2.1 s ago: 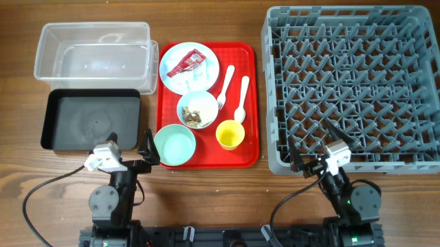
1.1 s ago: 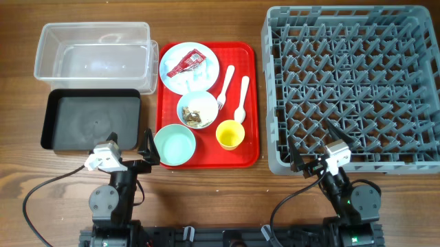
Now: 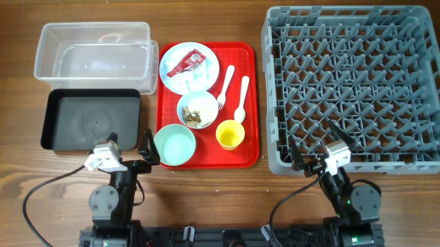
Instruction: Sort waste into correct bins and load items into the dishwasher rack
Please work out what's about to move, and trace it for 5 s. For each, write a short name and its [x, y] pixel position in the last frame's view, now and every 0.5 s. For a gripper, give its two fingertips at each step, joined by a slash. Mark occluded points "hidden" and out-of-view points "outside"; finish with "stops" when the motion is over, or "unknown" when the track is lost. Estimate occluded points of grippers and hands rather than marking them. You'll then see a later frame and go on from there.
red wrapper: [187, 62] [187, 62] [187, 62] [187, 62] [187, 62] [186, 63] [185, 66] [182, 72] [167, 59] [122, 46] [118, 64]
large crumpled white napkin: [190, 69] [190, 69] [190, 69] [190, 69] [190, 69] [190, 69] [191, 70] [193, 71] [176, 60] [124, 41] [119, 60]
robot's left gripper: [116, 133]/[148, 129] [116, 133]/[148, 129] [115, 125]/[148, 123] [113, 78]/[149, 72] [154, 39]/[188, 43] [181, 47]/[209, 56] [183, 59]/[209, 67] [195, 69]/[196, 69] [190, 42]/[190, 42] [115, 30]/[119, 29] [105, 48]/[134, 43]
robot's right gripper: [291, 136]/[327, 121] [291, 136]/[328, 121] [295, 125]/[334, 109] [291, 81]/[328, 65] [291, 69]/[328, 55] [288, 76]/[323, 66] [286, 80]/[320, 72] stops

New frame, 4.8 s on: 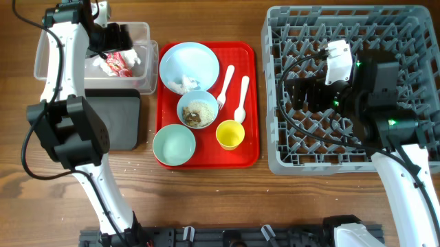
small crumpled white napkin: [182, 85] [182, 85] [182, 85] [186, 84] [189, 84] [173, 53] [122, 64] [112, 70] [110, 74] stops
robot's left gripper: [104, 50]/[134, 44] [142, 40]/[175, 34] [169, 74]/[200, 66] [176, 82]/[197, 76] [189, 82]/[190, 82] [178, 49]/[178, 49] [96, 47]/[122, 32] [130, 47]/[164, 38] [197, 90]/[228, 85] [213, 108]/[222, 106] [216, 108]/[216, 108]

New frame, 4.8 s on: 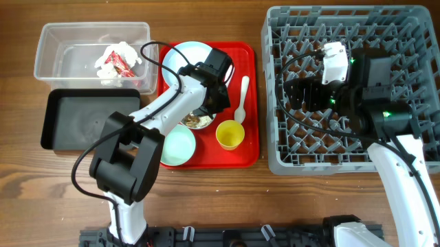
light blue bowl: [197, 110] [199, 105] [172, 103] [114, 107] [104, 106] [102, 104] [99, 100] [97, 100] [96, 99] [99, 106] [144, 99]
rice and food scraps: [197, 115] [199, 109] [171, 107] [110, 111] [101, 119] [101, 127] [97, 128] stops
robot's left gripper: [216, 109]/[218, 108] [218, 108]/[218, 108] [191, 84]/[191, 84] [117, 92]/[117, 92] [98, 100]/[98, 100] [101, 97]/[101, 97] [87, 94]/[87, 94] [86, 93]/[86, 93] [81, 92]/[81, 92] [88, 99]/[88, 99] [128, 82]/[128, 82]

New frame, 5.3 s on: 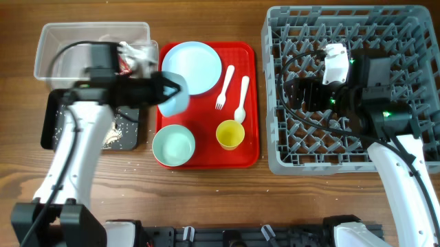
light blue bowl: [172, 94] [192, 108] [201, 109] hidden hidden hidden [201, 109] stops
yellow cup: [230, 134] [230, 134] [230, 134] [232, 133] [235, 132] [235, 121] [228, 82] [227, 82] [231, 80] [256, 67] [286, 99]
robot's left gripper: [180, 88]/[180, 88] [204, 110]/[206, 110] [201, 98]/[221, 100] [215, 125]/[234, 129] [214, 128]/[227, 130] [226, 126]/[226, 126] [213, 85]/[213, 85] [214, 86]/[214, 86] [214, 87]/[215, 85] [211, 88]/[215, 82] [194, 94]/[204, 88]
robot's right gripper: [285, 85]/[317, 81] [285, 85]/[317, 81] [285, 84]/[317, 80] [285, 84]/[317, 80] [285, 85]/[317, 81] [282, 86]/[314, 81] [255, 80]/[269, 67] [235, 91]/[236, 76] [229, 91]/[230, 81] [260, 73]/[268, 72] [297, 83]/[317, 88]

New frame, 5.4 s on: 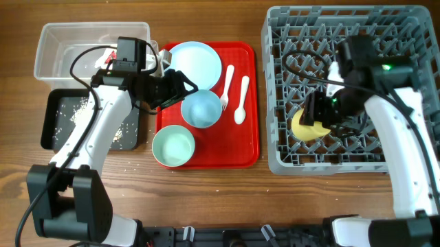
light blue bowl: [201, 109] [201, 109] [201, 109] [201, 109] [201, 109] [201, 109] [204, 110] [245, 70] hidden hidden hidden
yellow cup: [310, 125] [302, 139] [295, 145] [292, 151] stops
robot's left gripper: [185, 96]/[197, 89] [181, 97]/[194, 89] [180, 97]/[193, 90] [174, 97]/[190, 89] [134, 99]/[155, 88] [123, 102]/[150, 90] stops
robot's right gripper: [302, 123]/[325, 128] [292, 136]/[315, 138] [284, 137]/[318, 141] [276, 74]/[308, 77] [221, 78]/[246, 77] [218, 103]/[231, 102] [220, 109]/[223, 109] [242, 83]/[243, 83] [362, 6]/[363, 6] outside [320, 14]/[321, 14]

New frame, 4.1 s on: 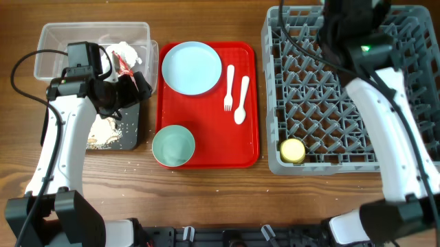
light blue bowl: hidden hidden [304, 21] hidden hidden hidden hidden [285, 50] stops
mint green bowl: [174, 145] [174, 145] [174, 145] [174, 145] [174, 145] [174, 145] [177, 142] [204, 126] [322, 64] [318, 69] [307, 73]
robot's right gripper: outside [334, 4]/[334, 4] [316, 17]/[316, 17] [300, 35]/[309, 30] [275, 59]/[299, 47] [241, 61]/[276, 51] [188, 125]/[208, 123] [201, 140]/[201, 141] [340, 73]/[340, 74] [333, 67]/[334, 67] [319, 73]/[320, 73]

